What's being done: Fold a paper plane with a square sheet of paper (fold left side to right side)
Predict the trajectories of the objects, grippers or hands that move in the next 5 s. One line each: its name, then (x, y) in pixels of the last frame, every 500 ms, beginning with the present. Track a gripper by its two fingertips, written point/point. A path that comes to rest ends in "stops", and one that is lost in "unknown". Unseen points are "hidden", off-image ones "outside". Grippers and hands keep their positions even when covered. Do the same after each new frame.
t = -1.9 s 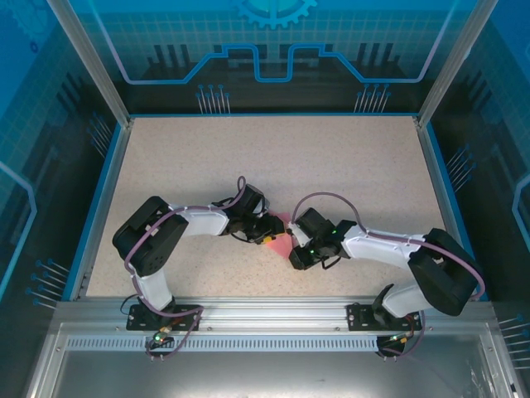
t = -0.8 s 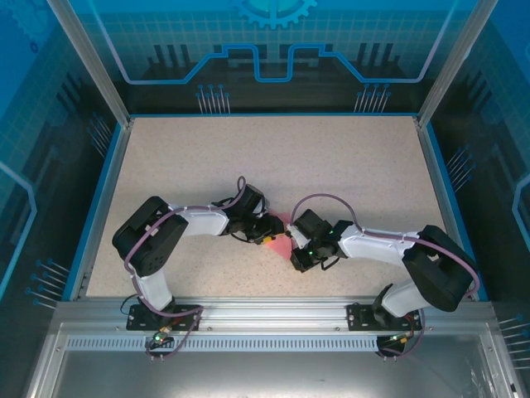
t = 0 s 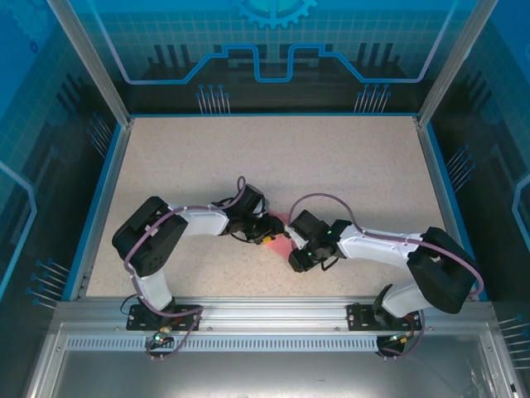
robot's right gripper: (295, 264)/(301, 260) (294, 264)/(300, 261) (295, 264)/(301, 260) (294, 264)/(300, 260) (295, 264)/(298, 261) (296, 264)/(296, 263) (293, 265)/(295, 264) (292, 245)/(298, 244) (287, 234)/(291, 234) (289, 236)/(289, 236) (290, 237)/(290, 237)

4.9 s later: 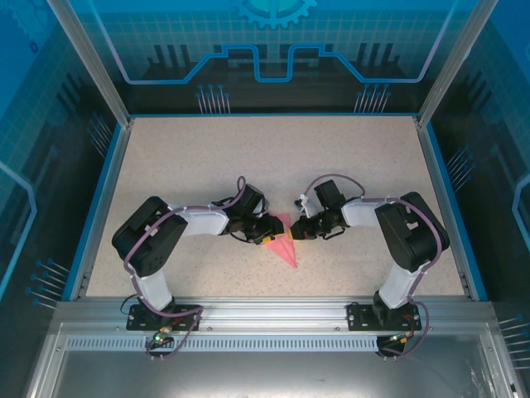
robot's left gripper: (273, 239)/(282, 234) (273, 239)/(282, 234) (275, 227)/(282, 224) (281, 229)/(285, 227) (279, 233)/(284, 231) stops
robot's right gripper: (290, 237)/(290, 237) (290, 237)/(291, 237) (290, 237)/(291, 237) (290, 237)/(290, 237) (290, 237)/(291, 237) (289, 227)/(294, 226) (284, 252)/(288, 252) (286, 258)/(290, 258) (288, 261)/(292, 261) (290, 265)/(294, 264) (294, 271)/(297, 271)

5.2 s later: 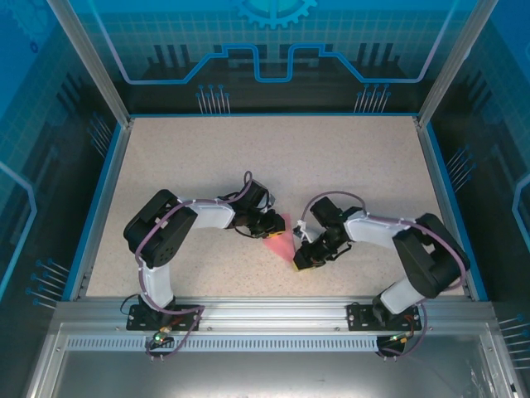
robot's left gripper: (279, 233)/(284, 231) (279, 233)/(284, 231) (279, 233)/(283, 232) (282, 231)/(286, 230) (285, 245)/(288, 245) (284, 245)/(286, 245) (274, 228)/(276, 227) (261, 211)/(263, 211) (249, 206)/(257, 202) (265, 229)/(274, 225) (273, 228)/(282, 224)
robot's right gripper: (295, 269)/(298, 269) (289, 256)/(290, 256) (291, 259)/(291, 259) (291, 259)/(291, 259) (291, 259)/(291, 259) (292, 259)/(292, 259) (292, 259)/(292, 259) (292, 259)/(292, 259) (287, 247)/(298, 246) (299, 230)/(315, 228) (303, 230)/(318, 229)

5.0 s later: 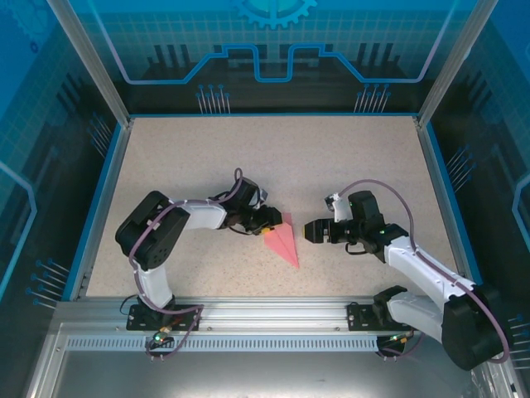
pink folded paper: (280, 236) (283, 234) (291, 202) (294, 200) (297, 200) (302, 207) (299, 221) (297, 231) (298, 231) (299, 231) (295, 228)
robot's left gripper: (273, 228)/(282, 224) (283, 221)/(284, 221) (290, 188)/(291, 187) (293, 183)/(294, 183) (287, 187)/(294, 183) (240, 187)/(256, 186) (214, 197)/(232, 195) (222, 206)/(241, 202) (262, 224)/(277, 218) (285, 223)/(296, 218) (287, 220)/(288, 220)
robot's right gripper: (303, 230)/(318, 229) (306, 231)/(322, 232) (309, 219)/(313, 225) (299, 216)/(300, 219) (301, 212)/(302, 212) (308, 219)/(308, 219) (309, 230)/(309, 230) (294, 256)/(304, 236) (306, 233)/(332, 219) (316, 230)/(338, 225) (309, 229)/(325, 226)

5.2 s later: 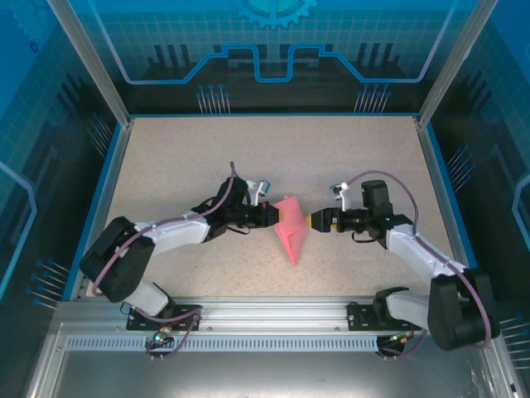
robot's left gripper: (282, 217)/(282, 217) (281, 224)/(281, 224) (281, 226)/(282, 226) (264, 224)/(276, 229) (286, 248)/(301, 260) (290, 244)/(305, 255) (287, 247)/(295, 252) (289, 249)/(293, 252) (290, 251)/(294, 254) stops
robot's right gripper: (307, 220)/(318, 219) (301, 210)/(305, 209) (299, 213)/(300, 212) (303, 213)/(303, 213) (303, 210)/(303, 210) (303, 210)/(303, 210) (302, 211)/(302, 211) (302, 212)/(302, 212) (303, 212)/(303, 212) (304, 203)/(310, 206) (316, 211)/(330, 214)

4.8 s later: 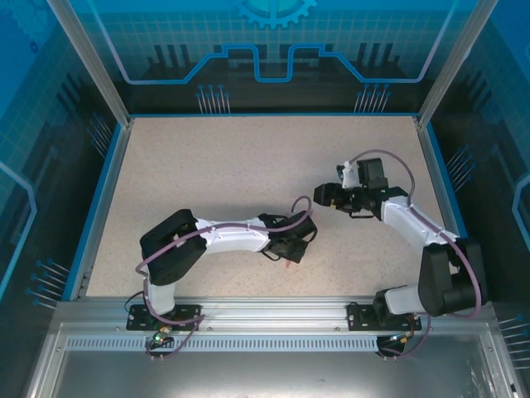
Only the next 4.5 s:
robot's left gripper: (293, 251)/(294, 252) (295, 251)/(296, 251) (296, 250)/(296, 250) (299, 248)/(299, 247) (300, 249)/(300, 249) (299, 248)/(303, 247) (281, 234)/(288, 230) (288, 234)/(293, 231) (292, 231)/(295, 230) (290, 231)/(290, 231)
robot's right gripper: (313, 197)/(327, 201) (313, 224)/(325, 227) (302, 226)/(311, 229) (298, 230)/(306, 232) (297, 229)/(305, 232) (298, 229)/(305, 232) (298, 229)/(305, 232) (298, 229)/(305, 232) (298, 229)/(305, 232) (299, 223)/(309, 227)

